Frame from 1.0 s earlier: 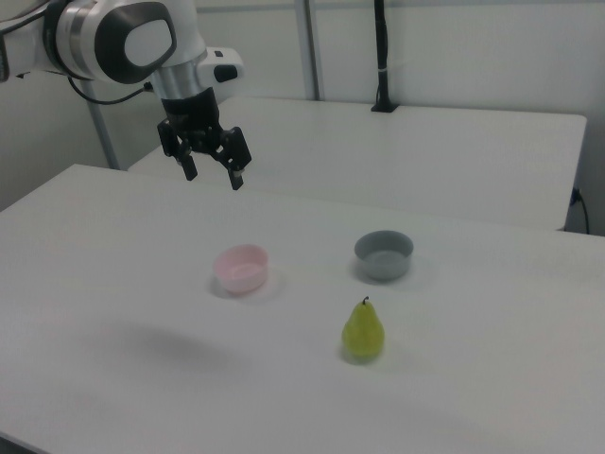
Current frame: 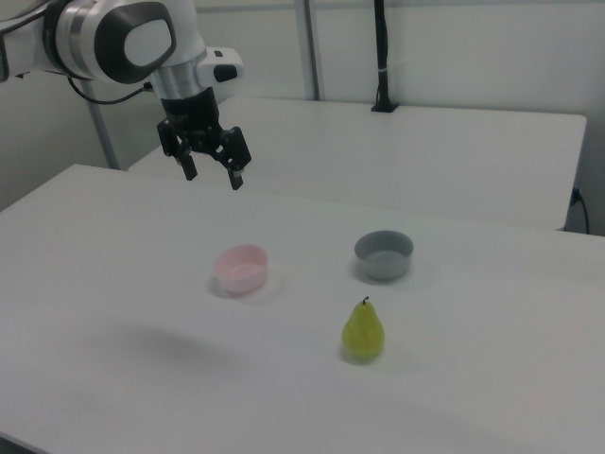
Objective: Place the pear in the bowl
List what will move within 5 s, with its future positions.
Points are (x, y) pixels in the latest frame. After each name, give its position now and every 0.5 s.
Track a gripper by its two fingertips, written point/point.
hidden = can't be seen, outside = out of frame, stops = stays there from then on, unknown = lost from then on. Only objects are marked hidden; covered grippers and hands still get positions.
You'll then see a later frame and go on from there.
green pear: (363, 332) (363, 332) (363, 332) (363, 332) (363, 332) (363, 332) (363, 329) (364, 324) (324, 279) (279, 229) (244, 196)
black two-finger gripper: (192, 179)/(236, 188) (226, 202)/(276, 207) (260, 225)/(315, 226) (298, 259)/(351, 265) (328, 291)/(378, 300) (337, 309)/(386, 319) (342, 317)/(385, 326) (347, 320)/(380, 328) (306, 277)/(340, 284) (262, 228)/(297, 235) (226, 197)/(262, 203)

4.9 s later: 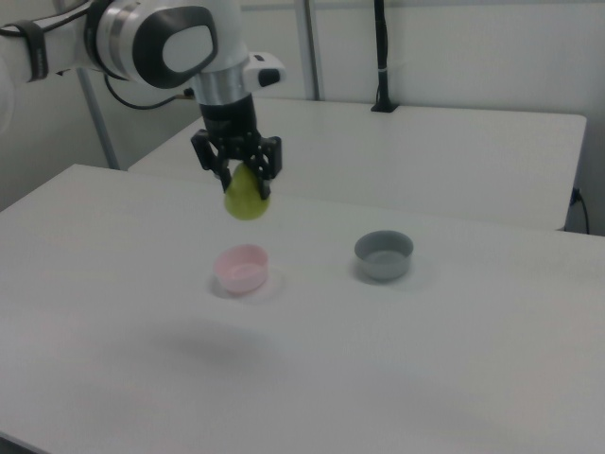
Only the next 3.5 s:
green pear: (246, 192) (238, 210) (231, 228) (234, 240) (239, 251) (244, 261) stops
black two-finger gripper: (228, 192)/(264, 199) (222, 211)/(255, 216) (215, 229)/(247, 233) (216, 233)/(249, 238) (218, 235)/(252, 241) (219, 235)/(255, 243) (215, 203)/(253, 213) (213, 185)/(251, 197)

